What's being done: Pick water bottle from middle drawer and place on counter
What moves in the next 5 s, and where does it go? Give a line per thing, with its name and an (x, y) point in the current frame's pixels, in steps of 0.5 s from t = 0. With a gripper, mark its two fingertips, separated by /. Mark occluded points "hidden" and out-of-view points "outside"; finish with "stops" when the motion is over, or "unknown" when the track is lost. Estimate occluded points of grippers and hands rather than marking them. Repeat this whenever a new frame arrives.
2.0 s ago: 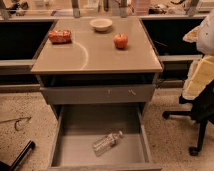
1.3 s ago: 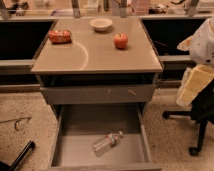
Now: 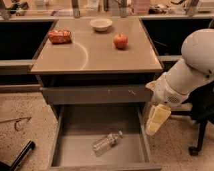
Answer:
robot gripper with yellow fingers: (146, 86)/(148, 133) (129, 107)/(130, 150) (113, 123)/(114, 162) (112, 123)/(111, 161) (110, 123)/(109, 160) (109, 119)/(104, 154) (109, 118)/(104, 151) (111, 120)/(104, 152) (110, 123)/(103, 155) (107, 126)/(102, 156) (103, 130)/(101, 155)

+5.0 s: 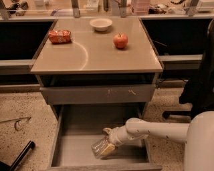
clear plastic water bottle: (106, 145) (105, 143) (105, 141) (104, 138) (103, 131) (102, 124) (101, 118) (93, 92) (80, 71) (80, 61) (79, 50)
robot gripper with yellow fingers: (103, 130)/(101, 155) (103, 132)/(101, 151) (103, 135)/(101, 147) (103, 131)/(101, 145) (102, 124)/(100, 139) (101, 117)/(98, 133) (100, 111)/(97, 126) (92, 83)/(88, 100) (81, 61)/(75, 80) (80, 52)/(76, 70) (79, 42)/(77, 59)

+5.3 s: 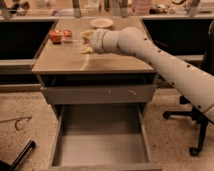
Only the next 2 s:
clear plastic water bottle: (79, 43) (76, 49) (75, 52) (76, 52) (77, 50)
robot gripper with yellow fingers: (79, 35)/(77, 52) (76, 41)/(75, 56) (75, 43)/(75, 58) (76, 42)/(75, 59) (77, 40)/(75, 60)

